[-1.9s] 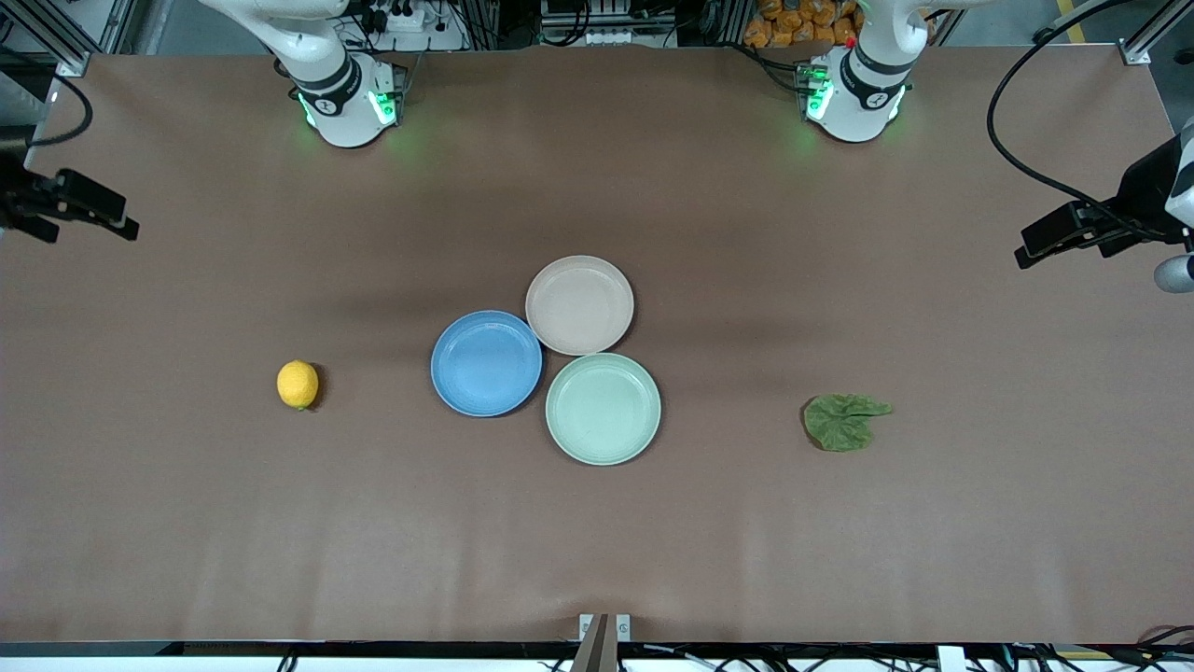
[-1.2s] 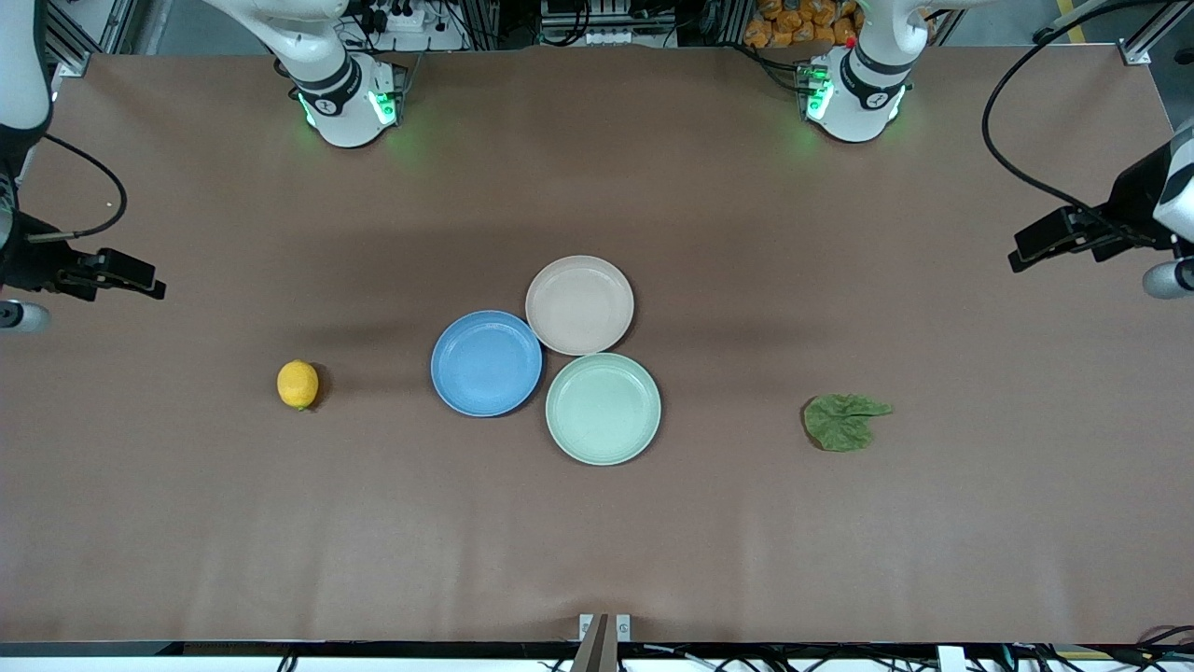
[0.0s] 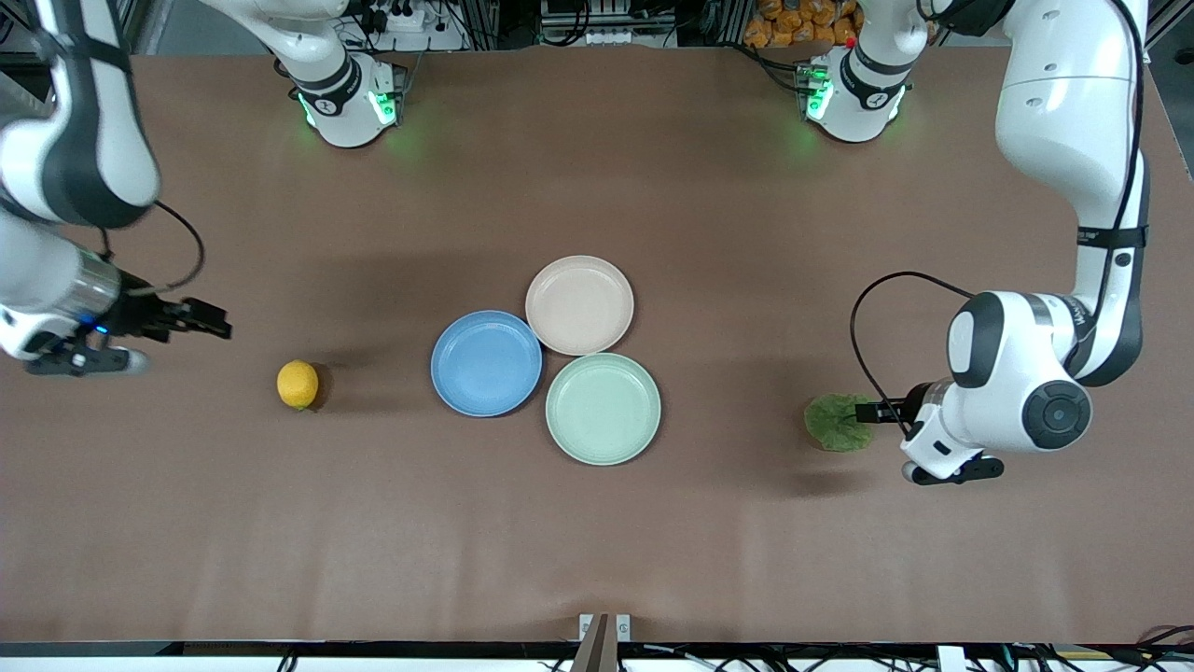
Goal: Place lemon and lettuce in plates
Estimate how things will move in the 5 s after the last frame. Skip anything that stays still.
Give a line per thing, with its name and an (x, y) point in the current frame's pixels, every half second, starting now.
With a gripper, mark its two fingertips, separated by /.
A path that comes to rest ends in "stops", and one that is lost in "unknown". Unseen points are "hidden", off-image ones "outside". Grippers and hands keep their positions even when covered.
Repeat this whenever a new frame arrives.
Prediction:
yellow lemon: (298, 385) (298, 385) (298, 385) (298, 385) (289, 385) (263, 382) (239, 378) (232, 373) (266, 372) (285, 370) (308, 369)
robot's left gripper: (861, 411)/(914, 405) (840, 416)/(890, 411) (836, 414)/(885, 409) (834, 416)/(883, 411) (837, 415)/(880, 411) (842, 415)/(875, 411) (849, 415)/(867, 413) (857, 415)/(861, 414) (841, 416)/(875, 413) stops
robot's right gripper: (173, 338)/(230, 335) (237, 367)/(286, 364) (262, 377)/(310, 374) (275, 386)/(318, 383) (283, 389)/(314, 386) (255, 391)/(288, 390) (226, 377)/(262, 375) (215, 372)/(252, 371) (248, 373)/(284, 373) (275, 371)/(311, 373) (293, 369)/(328, 372)

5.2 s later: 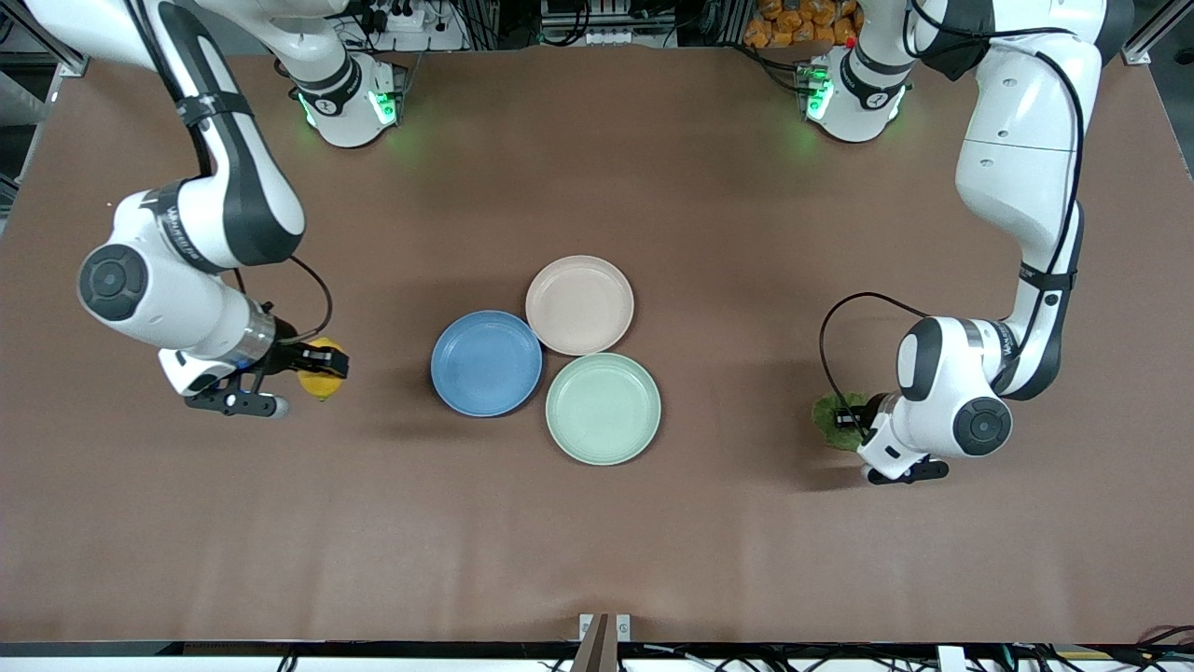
yellow lemon: (321, 368) (364, 361) (407, 354) (445, 353) (474, 360) (489, 369) stops
green lettuce leaf: (845, 420) (837, 413) (830, 406) (774, 385) (685, 354) (619, 330) hidden hidden hidden (597, 301) (597, 301)
robot's left gripper: (838, 415)/(863, 413) (849, 416)/(856, 415) (843, 405)/(845, 405) (767, 379)/(770, 378) (678, 339)/(681, 338) (614, 324)/(615, 322) (582, 304)/(584, 302) (577, 308)/(589, 296) (580, 337)/(615, 302) (668, 359)/(714, 328) (803, 373)/(861, 351)
robot's right gripper: (307, 368)/(343, 371) (354, 363)/(390, 369) (399, 352)/(434, 360) (429, 340)/(465, 348) (463, 352)/(497, 361) (473, 361)/(505, 369) (475, 370)/(507, 378) (431, 380)/(479, 395) (336, 353)/(393, 364) (229, 321)/(295, 328) (143, 297)/(214, 301)

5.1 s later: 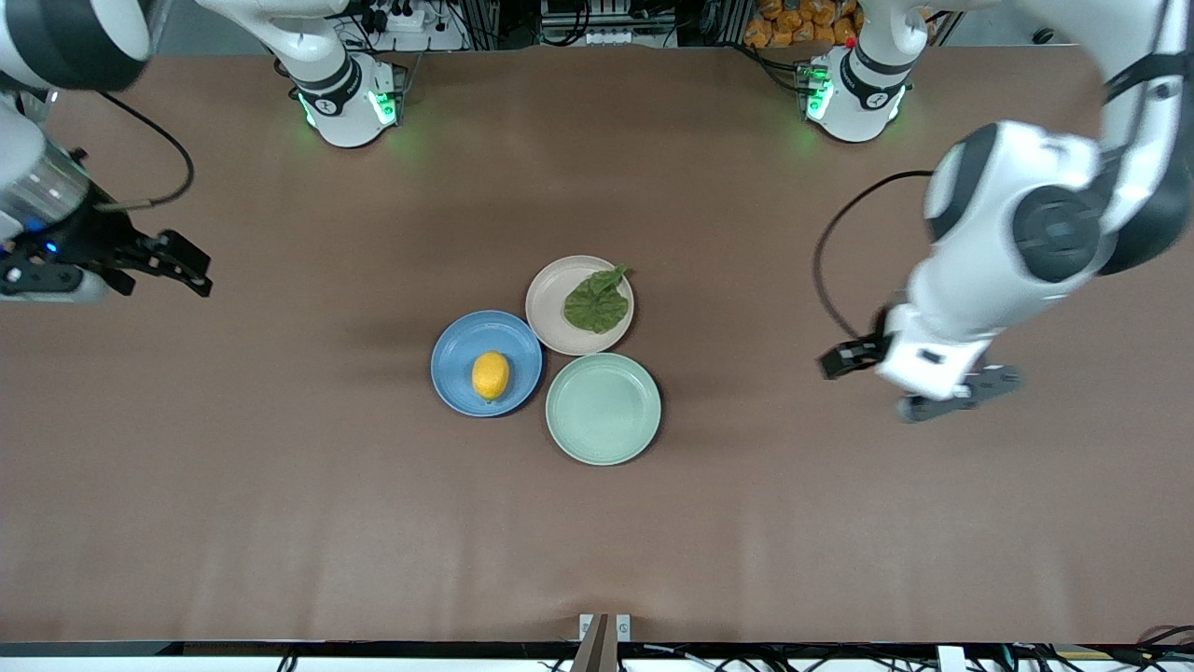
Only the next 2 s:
robot's left gripper: (835, 373)/(896, 352) (949, 356)/(1018, 342) (981, 295)/(1058, 282) (1004, 283)/(1079, 267) (995, 282)/(1071, 267)
robot's right gripper: (135, 289)/(206, 290) (104, 270)/(179, 268) (95, 254)/(171, 253) (103, 259)/(179, 254) (105, 259)/(181, 254)

